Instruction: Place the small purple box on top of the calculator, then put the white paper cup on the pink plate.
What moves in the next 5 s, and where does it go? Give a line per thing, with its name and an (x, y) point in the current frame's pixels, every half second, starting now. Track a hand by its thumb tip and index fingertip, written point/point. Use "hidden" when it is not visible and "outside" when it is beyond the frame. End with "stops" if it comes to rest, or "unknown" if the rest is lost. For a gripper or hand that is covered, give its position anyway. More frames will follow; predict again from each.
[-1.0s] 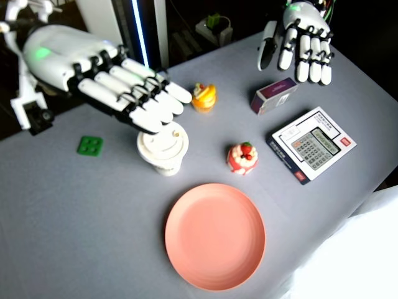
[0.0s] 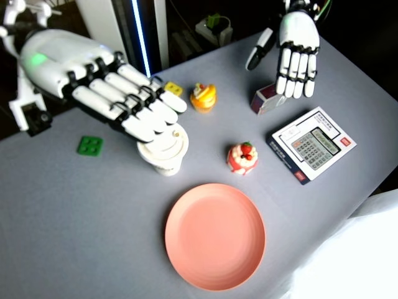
small purple box: (274, 96) (274, 96) (274, 96) (276, 85) (294, 107) (311, 123) (315, 127) (316, 128) stops
left robot hand: (159, 83)/(183, 108) (159, 83)/(184, 109) (158, 87)/(183, 112) (159, 88)/(183, 114) (161, 93)/(185, 117) (164, 95)/(187, 117) (167, 100)/(190, 119) (170, 106)/(193, 122) (172, 114)/(198, 129) (168, 128)/(204, 150) (163, 127)/(193, 158)
right robot hand: (249, 68)/(280, 92) (261, 80)/(283, 104) (262, 88)/(279, 111) (269, 75)/(279, 97) (286, 98)/(302, 115) (299, 118)/(321, 133) (297, 104)/(330, 117) (291, 82)/(338, 94) (287, 63)/(346, 73) (291, 65)/(350, 71) (299, 76)/(342, 81)

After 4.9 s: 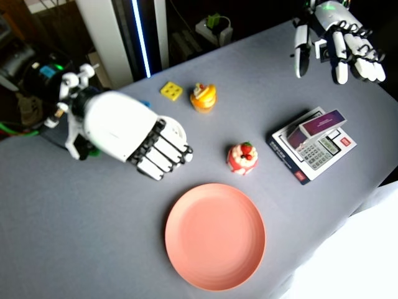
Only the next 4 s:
white paper cup: (162, 143) (178, 143) (215, 188) (206, 214) (204, 211) stops
left robot hand: (160, 126)/(188, 157) (175, 128)/(209, 160) (210, 163)/(252, 216) (206, 185)/(239, 249) (212, 178)/(254, 238) (210, 161)/(260, 217) (183, 117)/(227, 146) (143, 73)/(157, 50) (124, 62)/(116, 14)
right robot hand: (300, 76)/(342, 82) (297, 74)/(340, 80) (298, 73)/(340, 78) (301, 73)/(345, 75) (307, 72)/(352, 72) (310, 71)/(355, 70) (306, 66)/(356, 63) (302, 49)/(363, 38) (300, 33)/(368, 19)

